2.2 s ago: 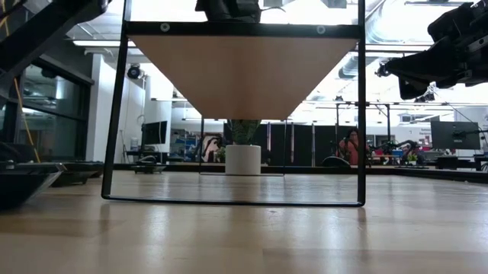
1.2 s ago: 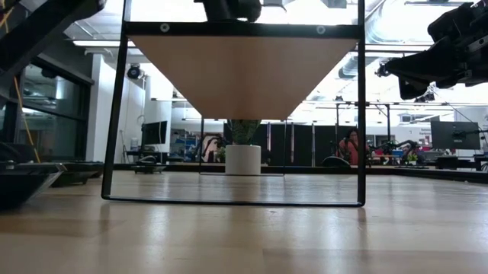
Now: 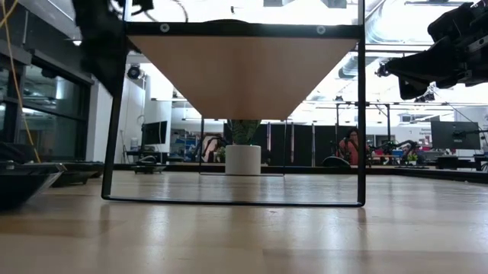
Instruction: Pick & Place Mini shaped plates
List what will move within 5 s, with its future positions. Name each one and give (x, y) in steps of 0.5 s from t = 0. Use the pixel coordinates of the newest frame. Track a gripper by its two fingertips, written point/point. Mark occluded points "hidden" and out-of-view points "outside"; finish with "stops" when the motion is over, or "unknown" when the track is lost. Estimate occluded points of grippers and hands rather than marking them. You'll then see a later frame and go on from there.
small black plate: (149, 168) (149, 168) (149, 168) (149, 168) (149, 168) (149, 168) (147, 168) (147, 168) (146, 168) (144, 161) (143, 153)
robot's left gripper: (119, 81)/(122, 79) (125, 109)/(130, 109) (135, 130)/(142, 129) (134, 145)/(140, 144) (137, 141)/(144, 141) (133, 151)/(140, 151) (131, 158)/(138, 158) (132, 158)/(138, 158) (135, 158)/(135, 158) (137, 147)/(137, 147) (130, 119)/(130, 119)

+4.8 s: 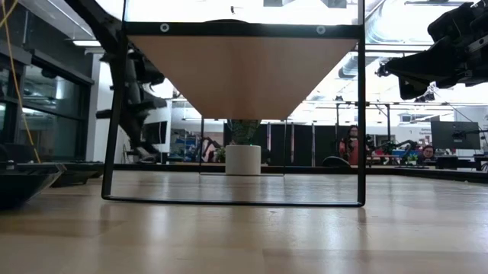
robot's left gripper: (136, 132)/(136, 132) (140, 90)/(140, 90) (174, 37)/(174, 37) (210, 22)/(210, 22) (241, 22)/(241, 22) (251, 46)/(251, 46) (257, 47)/(257, 47) (260, 50)/(260, 50) (260, 55)/(260, 55) (256, 63)/(256, 63) (250, 55)/(250, 55)

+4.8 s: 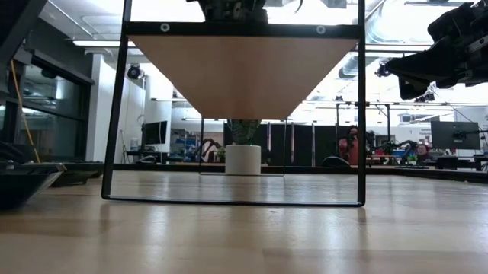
robot's left gripper: (248, 63)/(248, 63) (249, 50)/(249, 49) (253, 51)/(253, 50) (254, 53)/(254, 53) (254, 53)/(254, 53) (254, 53)/(254, 52) (253, 57)/(254, 52) (231, 56)/(231, 50) (204, 13)/(203, 6) (183, 23)/(182, 19) (166, 61)/(167, 59)

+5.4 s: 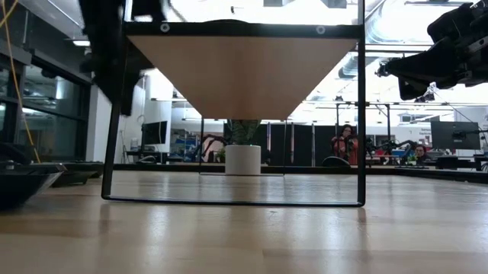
small black plate: (82, 170) (82, 170) (82, 170) (82, 170) (82, 170) (82, 170) (86, 156) (99, 120) (119, 79) (134, 46) hidden
robot's left gripper: (127, 97)/(132, 98) (113, 133)/(119, 135) (103, 145)/(110, 149) (98, 151)/(104, 155) (91, 153)/(97, 157) (93, 155)/(94, 155) (99, 142)/(99, 142) (99, 104)/(99, 104) (113, 47)/(113, 47) (145, 14)/(145, 14) outside

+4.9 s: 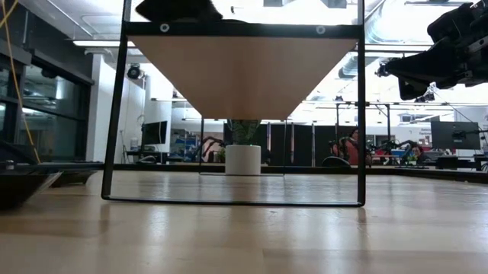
robot's left gripper: outside outside outside outside outside outside outside outside outside (64, 13)/(56, 5) (26, 86)/(17, 76)

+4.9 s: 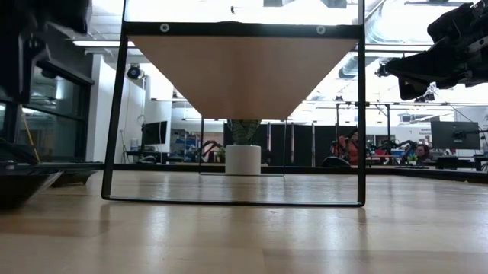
small black angular plate: hidden hidden hidden hidden hidden hidden hidden (3, 112) (40, 91) (77, 69) (108, 61)
robot's left gripper: (30, 76)/(22, 66) (22, 102)/(27, 96) outside outside outside outside outside outside (30, 63)/(30, 63) (89, 38)/(89, 38) (120, 35)/(120, 35)

